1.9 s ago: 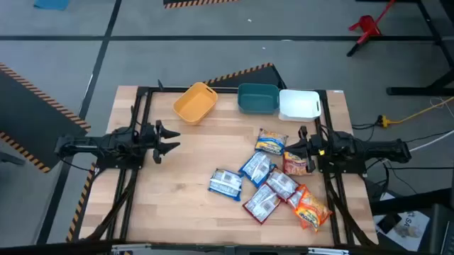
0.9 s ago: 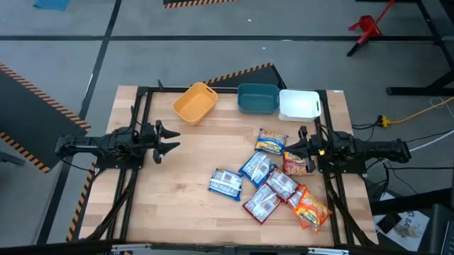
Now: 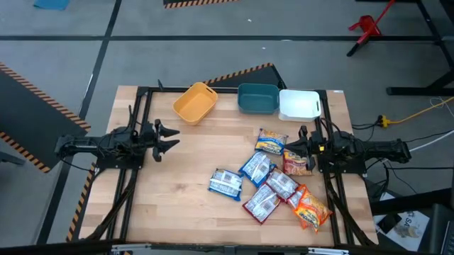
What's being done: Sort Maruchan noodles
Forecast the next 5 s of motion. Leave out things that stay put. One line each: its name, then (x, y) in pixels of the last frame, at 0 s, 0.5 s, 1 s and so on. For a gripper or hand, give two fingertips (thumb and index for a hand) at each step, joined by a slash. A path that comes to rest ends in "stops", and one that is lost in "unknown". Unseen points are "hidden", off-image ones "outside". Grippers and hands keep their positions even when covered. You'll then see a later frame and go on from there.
left gripper: (179, 132)/(179, 141) (176, 123)/(177, 131) (174, 119)/(176, 127) (173, 117)/(175, 125) (174, 119)/(175, 127) (176, 124)/(175, 130) (174, 119)/(174, 124) stops
right gripper: (284, 145)/(285, 148) (295, 130)/(296, 139) (294, 126)/(290, 138) (287, 131)/(283, 145) (281, 138)/(277, 152) (283, 135)/(277, 149) (283, 132)/(277, 147) (280, 132)/(277, 147) (277, 132)/(276, 147) (274, 133)/(275, 146) (272, 135)/(273, 145)

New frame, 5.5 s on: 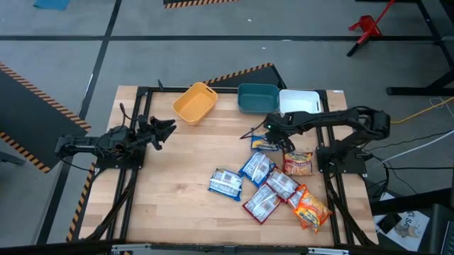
blue and yellow noodle packet: (266, 139) (265, 138) (260, 127) (252, 111) (254, 94) (241, 92) (215, 94) (197, 100) (196, 102) (197, 105) (198, 105)
right gripper: (270, 136)/(271, 143) (268, 137)/(269, 142) (263, 127)/(264, 131) (256, 111)/(257, 115) (257, 93)/(258, 97) (247, 92)/(247, 95) (222, 93)/(224, 97) (205, 97)/(207, 100) (202, 98)/(204, 102) (201, 96)/(208, 104) (209, 116)/(216, 127)
human hand: outside outside outside outside (302, 247)/(297, 235) (282, 247)/(273, 234) (247, 243)/(237, 231) (224, 238)/(213, 230) (222, 234)/(210, 224) (223, 231)/(210, 219) outside

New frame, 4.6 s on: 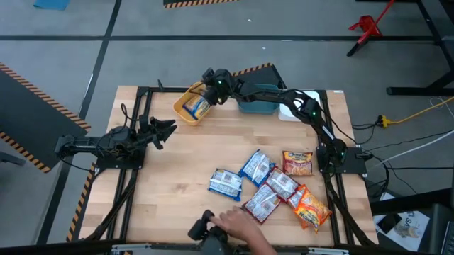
blue and white noodle packet: (226, 184) (226, 184) (226, 184) (226, 184) (224, 184) (221, 182) (214, 161) (206, 140) (202, 115) (203, 101) (198, 103)
right gripper: (201, 95)/(209, 105) (211, 122)/(218, 133) (222, 149)/(227, 161) (233, 176)/(236, 188) (229, 178)/(233, 190) (228, 180)/(230, 185) (221, 157)/(222, 162) (214, 135)/(215, 139) (211, 110)/(212, 114) (213, 94)/(215, 98) (207, 94)/(211, 99)
human hand: (223, 231)/(210, 218) outside outside outside outside outside outside outside outside (236, 248)/(227, 238) (225, 238)/(213, 229)

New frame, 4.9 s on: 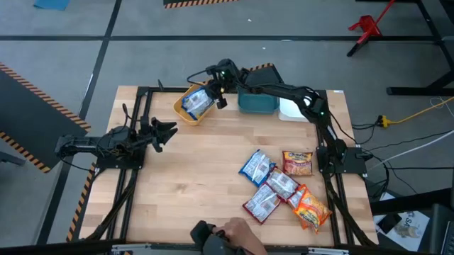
blue and white noodle packet: (258, 168) (258, 168) (258, 168) (258, 168) (258, 168) (258, 168) (257, 168) (254, 168) (248, 165) (234, 150) (214, 128)
right gripper: (208, 94)/(211, 98) (206, 94)/(212, 100) (204, 94)/(213, 102) (214, 105)/(222, 115) (232, 124)/(237, 136) (249, 143)/(252, 157) (264, 158)/(265, 172) (259, 160)/(262, 173) (254, 161)/(256, 166) (241, 146)/(242, 151) (223, 123)/(225, 127)
human hand: (225, 239)/(214, 230) (223, 234)/(212, 223) (222, 228)/(210, 215) outside outside outside outside outside outside outside outside

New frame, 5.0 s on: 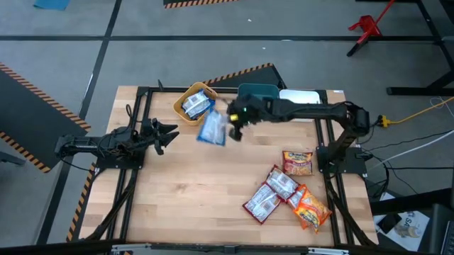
blue and white noodle packet: (214, 128) (194, 102) stops
red and yellow noodle packet: (297, 163) (297, 163) (297, 163) (297, 163) (297, 163) (297, 163) (297, 163) (297, 162) (289, 155) (283, 151) (282, 150)
right gripper: (223, 123)/(225, 127) (204, 101)/(206, 104) (204, 98)/(206, 102) (203, 96)/(207, 103) (215, 104)/(220, 116) (245, 129)/(251, 141) (276, 154)/(281, 166) (294, 161)/(298, 173) (292, 154)/(295, 166) (286, 148)/(288, 161) (285, 148)/(286, 158)

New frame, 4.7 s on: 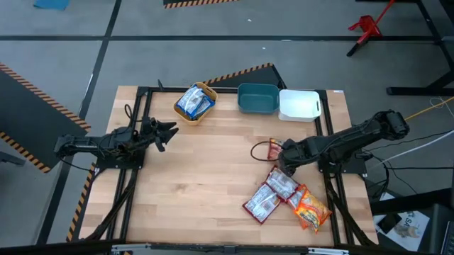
red and yellow noodle packet: (282, 151) (281, 150) (280, 149) (274, 136) (266, 114) (257, 92) (256, 98) (255, 102) stops
right gripper: (285, 147)/(287, 159) (284, 148)/(285, 157) (283, 149)/(284, 155) (279, 136)/(279, 140) (272, 113)/(272, 118) (265, 91)/(265, 95) (263, 94)/(263, 101) (265, 99)/(265, 110) (282, 120)/(280, 135) (295, 166)/(294, 181) (293, 179)/(296, 194)

